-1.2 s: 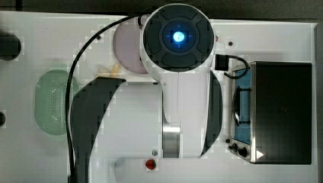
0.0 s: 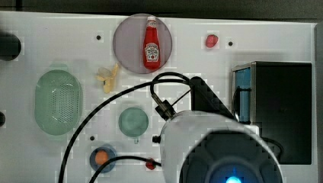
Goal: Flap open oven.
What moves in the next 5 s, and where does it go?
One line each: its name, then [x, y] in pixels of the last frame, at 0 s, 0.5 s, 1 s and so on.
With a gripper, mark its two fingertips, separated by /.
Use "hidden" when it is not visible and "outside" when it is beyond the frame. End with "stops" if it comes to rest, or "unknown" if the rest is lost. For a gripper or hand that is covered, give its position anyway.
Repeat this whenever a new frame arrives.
blue oven door with black handle: [242, 106] [242, 106] [242, 106] [242, 106] [242, 106] [242, 106] [242, 106] [242, 106] [234, 106] [224, 105] [215, 104]
gripper: [183, 132]/[175, 121] [195, 132]/[185, 125] [227, 127]/[217, 123] [251, 119]/[241, 116] [253, 112]/[244, 110] [254, 113]/[246, 111] [252, 111]/[243, 110] [250, 110]/[241, 110] [233, 107]/[225, 107] [213, 104]/[206, 104] [198, 109]/[193, 109]

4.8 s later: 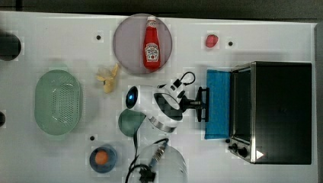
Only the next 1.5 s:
gripper: [202, 106]/[197, 107] [198, 108]/[192, 109] [196, 109]/[190, 108] [174, 93]/[169, 88]

